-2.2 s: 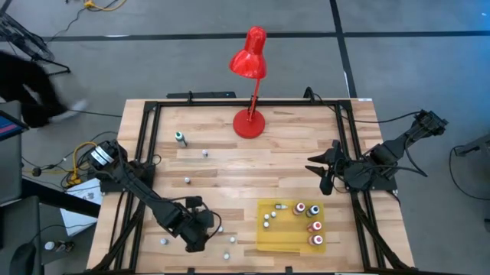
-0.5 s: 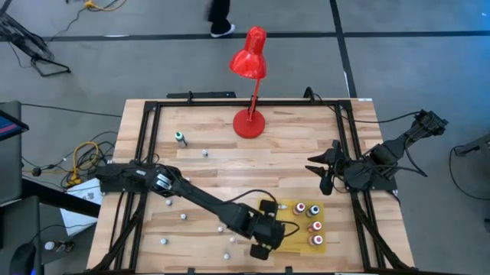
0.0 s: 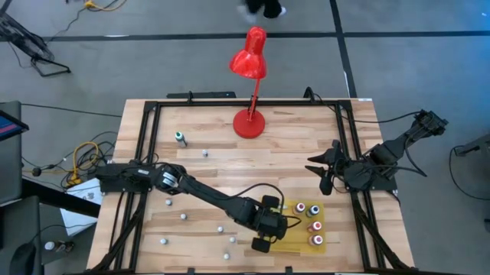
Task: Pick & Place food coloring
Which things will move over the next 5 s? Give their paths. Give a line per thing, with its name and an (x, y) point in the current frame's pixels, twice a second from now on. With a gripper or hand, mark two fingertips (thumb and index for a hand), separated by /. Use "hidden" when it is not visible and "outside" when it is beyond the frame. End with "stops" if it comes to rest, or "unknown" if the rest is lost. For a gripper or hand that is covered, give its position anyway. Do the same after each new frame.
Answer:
robot's left gripper: (276, 224)/(275, 228) (274, 224)/(273, 228) (275, 224)/(274, 228) (277, 219)/(276, 227) (253, 209)/(252, 217) (220, 220)/(219, 228) (221, 226)/(220, 234) (223, 228)/(222, 235) (222, 227)/(222, 233) (229, 226)/(229, 229) (248, 219)/(248, 222)

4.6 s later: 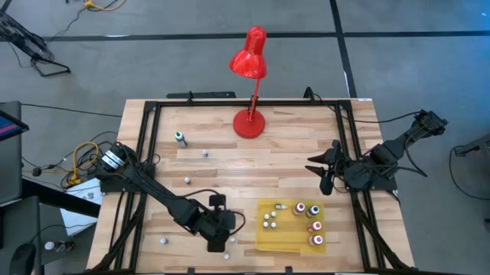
robot's left gripper: (231, 222)/(231, 225) (253, 217)/(253, 221) (270, 210)/(270, 213) (270, 207)/(270, 210) (268, 209)/(268, 211) (267, 206)/(267, 213) (268, 199)/(268, 207) (235, 200)/(234, 208) (199, 192)/(200, 200) (185, 177)/(189, 183) (188, 177)/(192, 182)

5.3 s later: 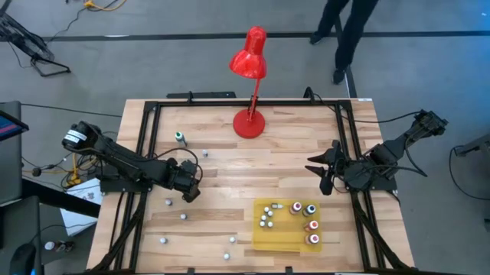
hand on the left: outside outside (319, 4)/(314, 8) (332, 13)/(326, 16) (348, 24)/(343, 28) (342, 18)/(337, 22) (337, 6)/(332, 8) outside outside outside outside
hand on the right: outside (384, 32)/(385, 40) (353, 32)/(350, 40) (388, 59)/(388, 66) (399, 67)/(398, 74) (390, 55)/(390, 62) (377, 43)/(378, 50) outside outside outside outside
robot's left gripper: (190, 180)/(191, 182) (200, 181)/(202, 183) (221, 188)/(222, 191) (250, 212)/(251, 216) (266, 235)/(266, 238) (263, 237)/(263, 240) (262, 235)/(263, 239) (262, 233)/(263, 240) (265, 228)/(265, 236) (231, 220)/(232, 228) (189, 212)/(190, 220)

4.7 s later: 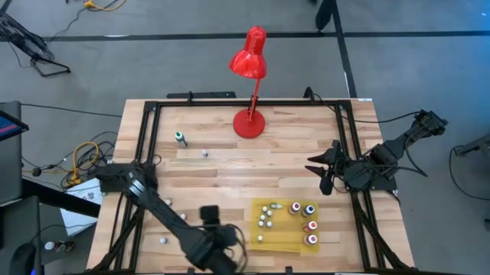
robot's left gripper: (217, 224)/(218, 232) (185, 211)/(187, 218) (181, 207)/(183, 213) (179, 206)/(183, 212) (173, 209)/(177, 216) (175, 213)/(176, 214) (189, 211)/(189, 212) (214, 208)/(215, 210) (243, 220)/(243, 223) (255, 236)/(255, 239) (256, 233)/(256, 236)

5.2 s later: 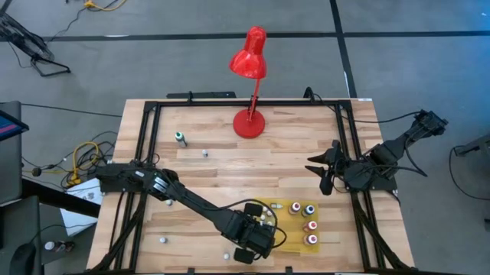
robot's left gripper: (256, 231)/(256, 234) (256, 231)/(256, 233) (256, 228)/(255, 230) (262, 222)/(260, 231) (235, 209)/(233, 218) (185, 205)/(187, 214) (165, 194)/(171, 202) (164, 198)/(170, 206) (170, 200)/(172, 202) (203, 187)/(204, 190) (235, 183)/(236, 187)

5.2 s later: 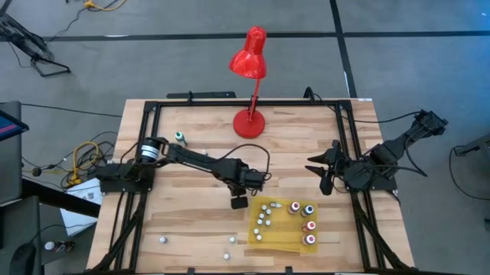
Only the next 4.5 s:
robot's left gripper: (239, 185)/(240, 189) (239, 187)/(239, 191) (239, 189)/(239, 193) (239, 187)/(239, 194) (232, 165)/(233, 176) (210, 147)/(213, 157) (204, 139)/(210, 147) (202, 144)/(209, 151) (204, 149)/(207, 153) (213, 153)/(214, 154)

